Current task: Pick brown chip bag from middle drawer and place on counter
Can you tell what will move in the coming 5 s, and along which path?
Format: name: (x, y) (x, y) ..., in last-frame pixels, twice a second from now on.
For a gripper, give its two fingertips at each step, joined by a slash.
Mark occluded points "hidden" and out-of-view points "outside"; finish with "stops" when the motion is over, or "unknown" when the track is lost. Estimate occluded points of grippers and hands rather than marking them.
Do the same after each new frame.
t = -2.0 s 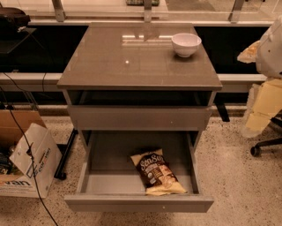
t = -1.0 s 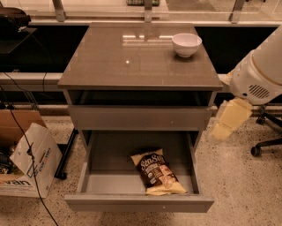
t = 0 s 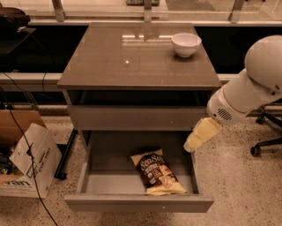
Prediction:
robot gripper: (187, 150)/(208, 106) (187, 151)/(207, 110) (181, 155)/(202, 119) (173, 161)/(194, 129) (165, 168)/(185, 140) (161, 172)/(180, 148) (156, 175)/(176, 152) (150, 177)/(172, 158) (148, 180)/(170, 163) (147, 183)/(168, 167) (150, 183)/(167, 169)

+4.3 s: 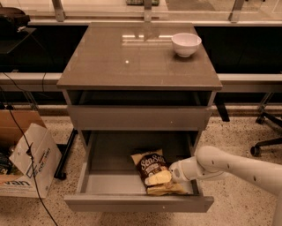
brown chip bag: (157, 173) (157, 173) (156, 173) (156, 173) (155, 173) (146, 166) (139, 158) (136, 151) (138, 145) (147, 110) (156, 75)
robot gripper: (146, 183)/(168, 167) (149, 183)/(167, 169) (153, 183)/(166, 171) (156, 182)/(164, 173) (157, 180)/(161, 172) (149, 170)/(153, 164) (145, 161)/(150, 154) (147, 153)/(151, 145) (154, 147)/(158, 136) (166, 111)/(171, 98) (178, 75)/(184, 59)

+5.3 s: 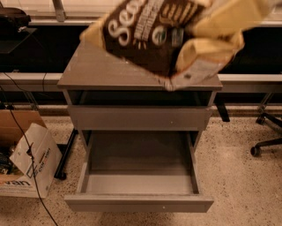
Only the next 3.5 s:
brown chip bag: (163, 37) (162, 18) (154, 21) (148, 35) (144, 45) (142, 52) (140, 57) (143, 72)
robot gripper: (190, 32)/(200, 11) (191, 6)/(200, 0) (180, 11)/(188, 0) (166, 28)/(172, 14) (158, 40)/(164, 27) (153, 47)/(159, 37) (149, 53)/(154, 43) (139, 58)/(149, 42)

